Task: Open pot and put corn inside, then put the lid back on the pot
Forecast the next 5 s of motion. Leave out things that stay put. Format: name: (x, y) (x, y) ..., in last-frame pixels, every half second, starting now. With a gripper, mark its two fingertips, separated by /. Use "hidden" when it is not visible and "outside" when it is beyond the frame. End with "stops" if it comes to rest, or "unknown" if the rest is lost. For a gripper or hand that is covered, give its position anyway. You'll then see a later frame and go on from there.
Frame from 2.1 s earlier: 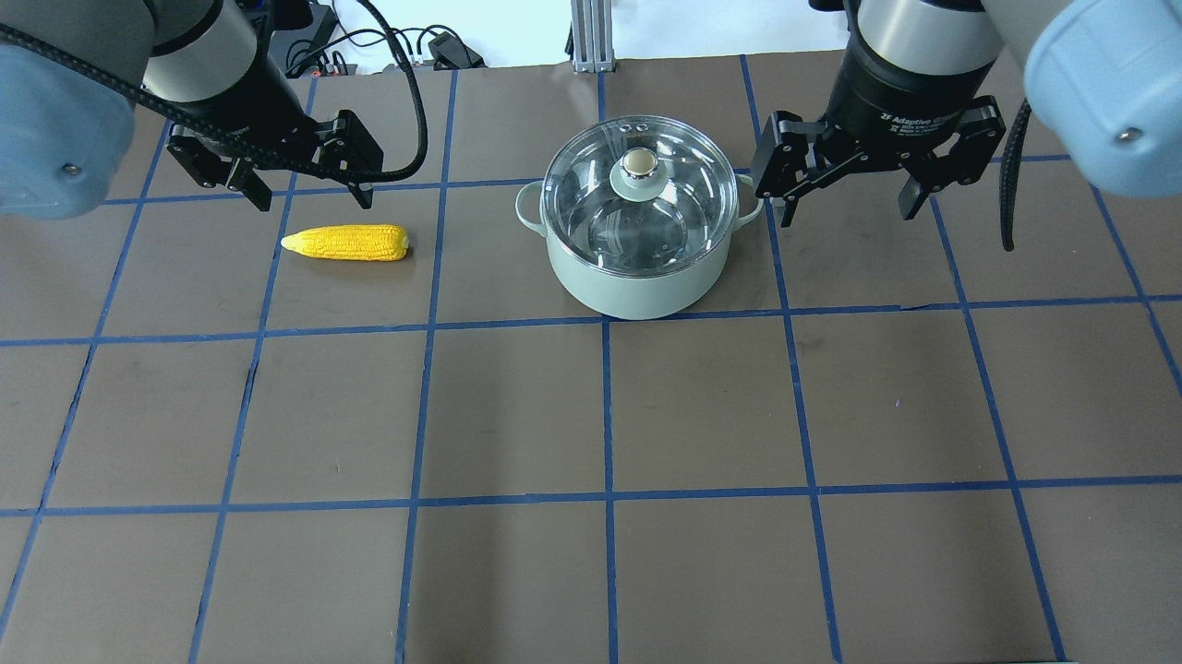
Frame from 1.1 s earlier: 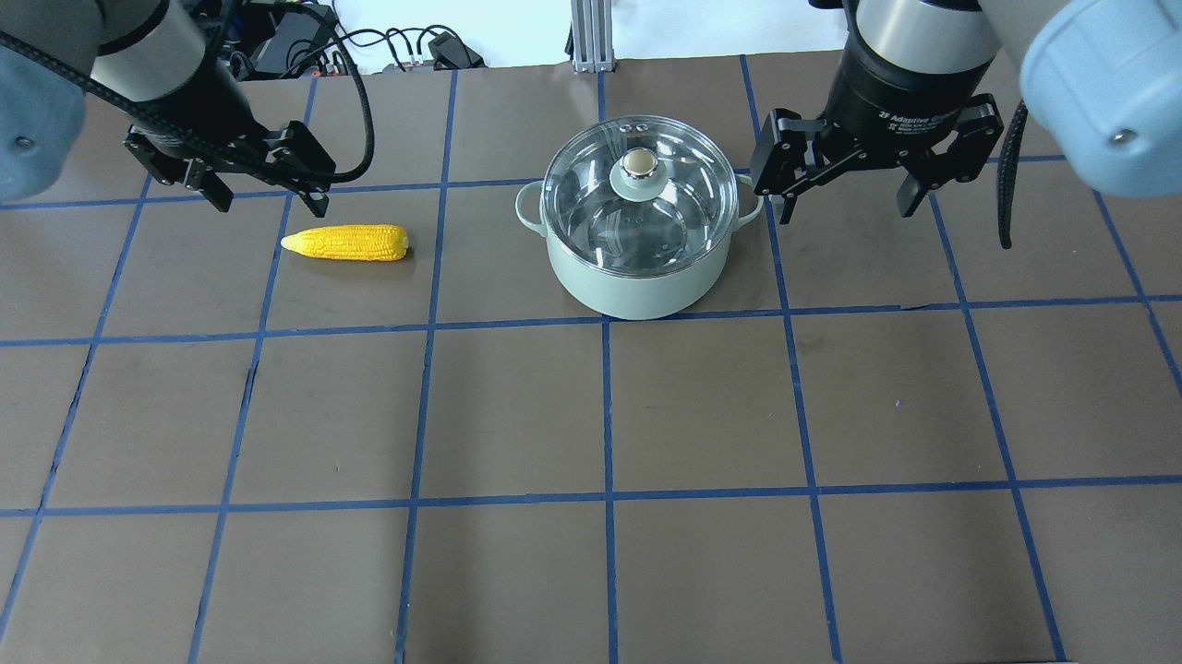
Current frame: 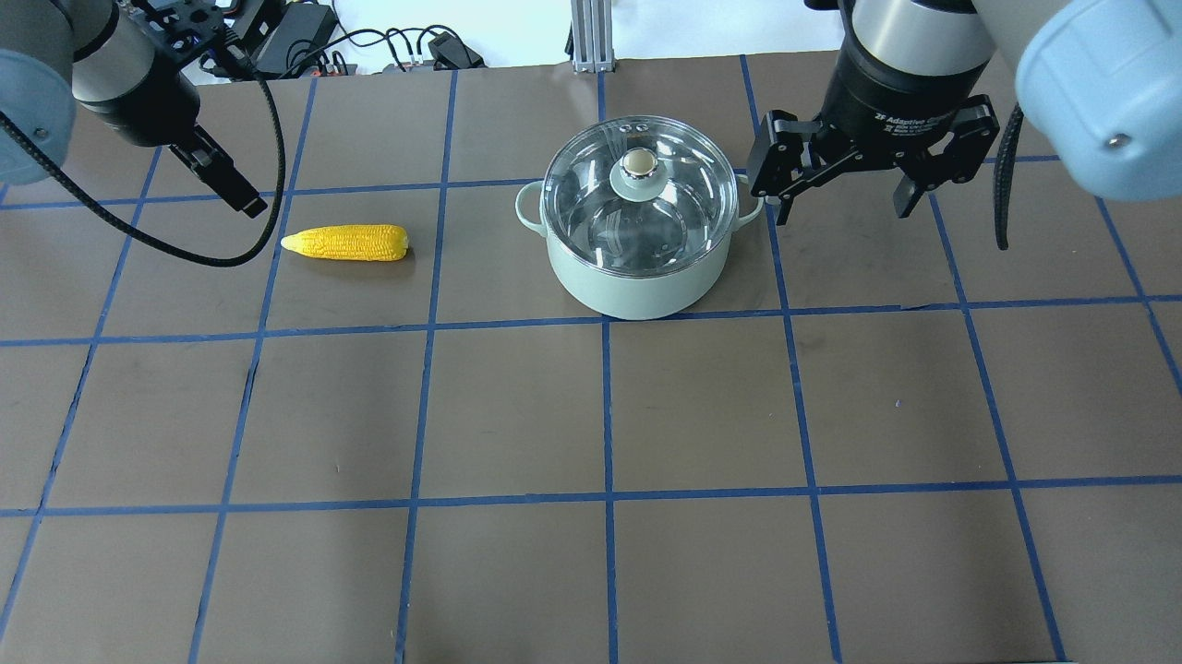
yellow corn cob: (347, 242) (347, 242) (347, 242) (347, 242) (347, 242) (347, 242) (347, 241) (347, 235) (346, 214) (344, 193) (349, 185)
robot's left gripper: (218, 166)/(259, 214) (261, 176)/(285, 224) (298, 187)/(313, 235) (320, 199)/(326, 248) (331, 206)/(335, 255) (342, 212)/(345, 259) (349, 219)/(352, 265) (351, 229)/(352, 253) (337, 207)/(340, 231) (345, 187)/(348, 207) (354, 183)/(357, 203)
robot's right gripper: (778, 216)/(887, 209) (778, 215)/(887, 209) (777, 215)/(887, 209) (767, 193)/(872, 188) (680, 146)/(769, 147) (617, 158)/(694, 160) (610, 163)/(683, 164) (613, 171)/(679, 173) (617, 174)/(672, 176) (616, 176)/(664, 178) (613, 179)/(651, 181)

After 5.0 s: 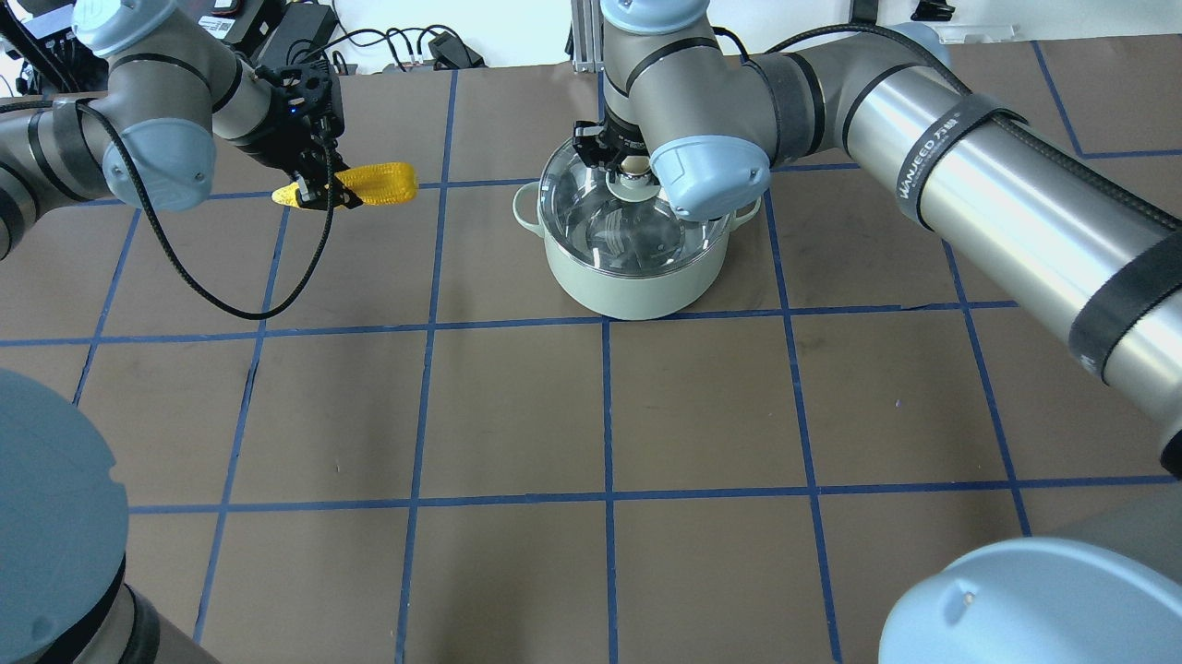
yellow corn cob: (349, 184) (372, 178) (409, 158) (523, 147) (597, 157) (626, 175) (635, 189) (634, 195) (632, 205) stops
glass pot lid with knob: (635, 195) (636, 188) (693, 165) (804, 175) (836, 183) (842, 182) (850, 181) (850, 181) (850, 181) (823, 168) (736, 156)
robot's left gripper: (354, 183)/(357, 203) (376, 176)/(379, 197) (418, 153)/(422, 176) (521, 136)/(527, 162) (609, 154)/(615, 180) (634, 170)/(641, 194) (635, 182)/(641, 205) (625, 167)/(646, 216) (606, 131)/(637, 190) (472, 93)/(517, 146) (368, 100)/(437, 124)
robot's right gripper: (613, 179)/(651, 181) (614, 158)/(654, 160) (668, 136)/(715, 139) (779, 143)/(832, 142) (809, 151)/(862, 149) (817, 148)/(871, 146) (820, 149)/(874, 147) (821, 150)/(874, 148) (821, 150)/(874, 147) (813, 143)/(866, 140) (718, 124)/(765, 121)

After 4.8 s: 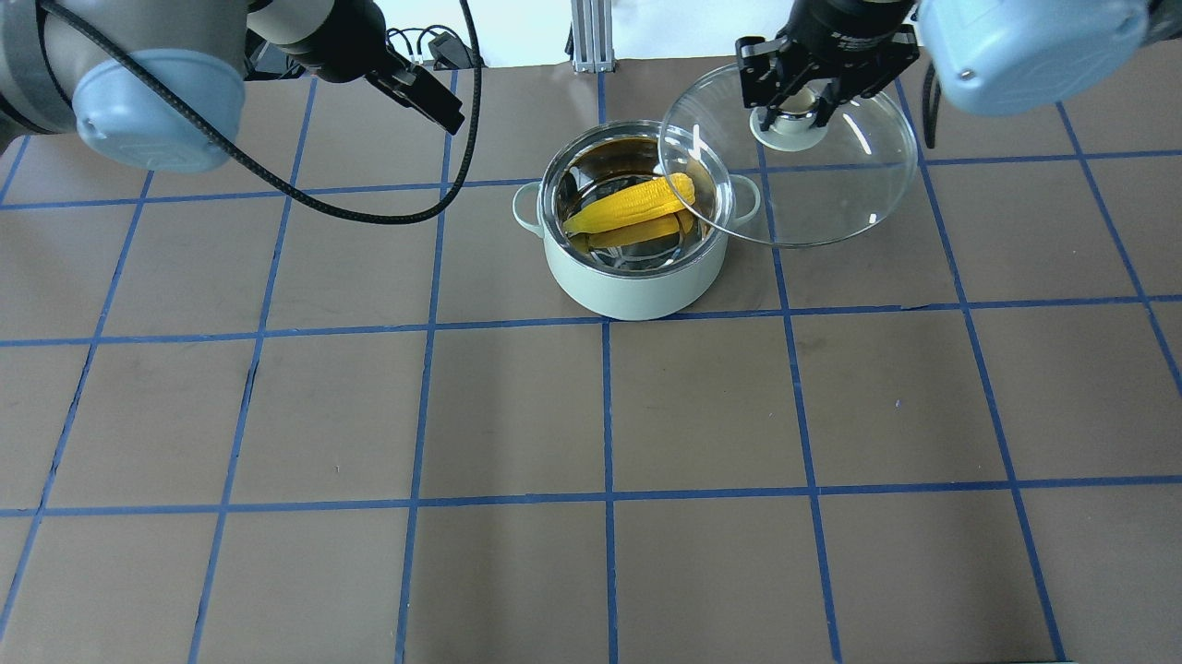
glass pot lid with knob: (789, 151) (670, 163) (646, 178) (630, 189) stops
robot's left gripper: (399, 89)/(458, 126) (311, 119)/(391, 138) (284, 168)/(373, 168) (285, 171)/(374, 170) (291, 172)/(379, 169) (295, 185)/(382, 181) stops
robot's right gripper: (774, 127)/(824, 123) (652, 137)/(696, 136) (616, 157)/(658, 157) (610, 167)/(650, 168) stops

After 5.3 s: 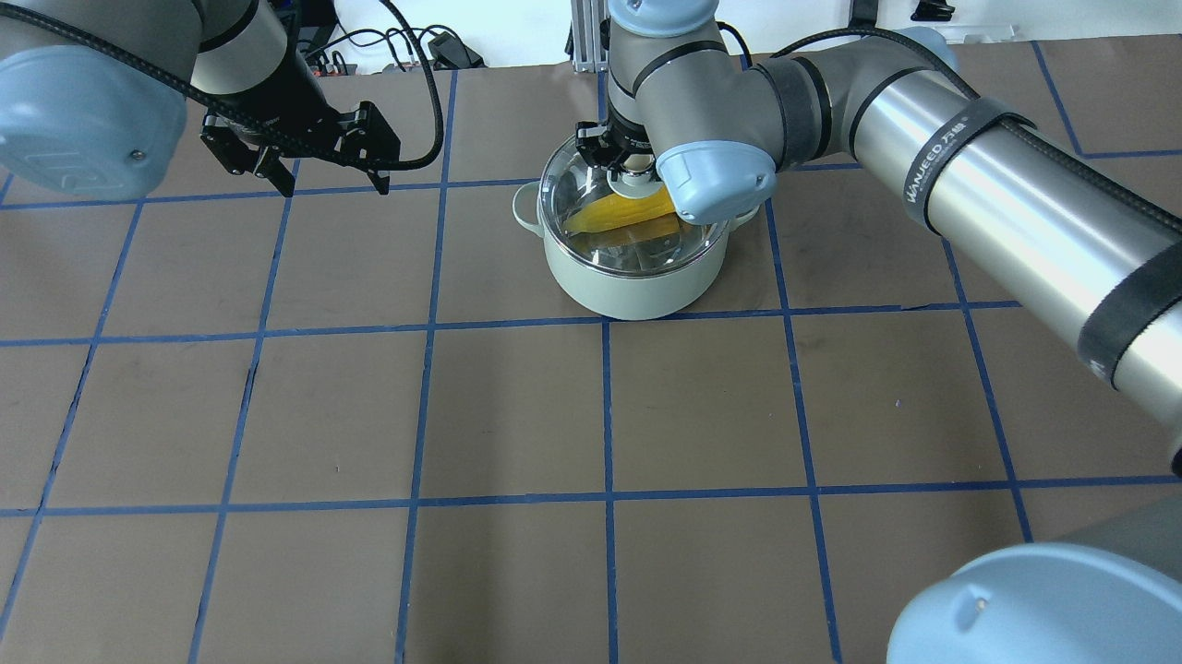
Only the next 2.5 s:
robot's right gripper: (615, 179)/(653, 179) (612, 172)/(663, 172) (676, 149)/(762, 147) (814, 175)/(918, 168) (830, 185)/(935, 176) (803, 187)/(907, 178)

